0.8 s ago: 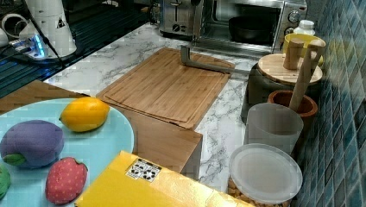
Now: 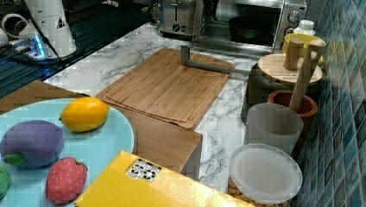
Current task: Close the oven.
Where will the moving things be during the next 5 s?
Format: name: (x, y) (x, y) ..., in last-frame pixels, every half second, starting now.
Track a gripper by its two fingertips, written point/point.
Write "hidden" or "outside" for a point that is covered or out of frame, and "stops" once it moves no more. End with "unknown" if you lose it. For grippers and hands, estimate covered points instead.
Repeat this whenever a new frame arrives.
black robot gripper: outside outside (213, 46)/(202, 40) (216, 52)/(207, 46) (221, 62)/(215, 57) (216, 71)/(211, 66) (212, 75)/(208, 71) (209, 72)/(206, 68) (206, 69)/(204, 65) (207, 67)/(205, 64) (208, 65)/(205, 62)

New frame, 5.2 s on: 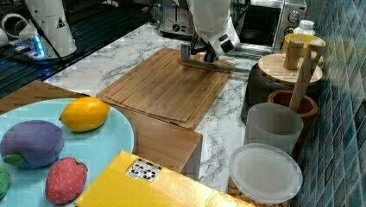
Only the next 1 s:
toaster oven door: (225, 57) (227, 49) (230, 41)
black robot gripper: (209, 65)/(206, 62) (214, 53)/(211, 51) (219, 42)/(216, 39)

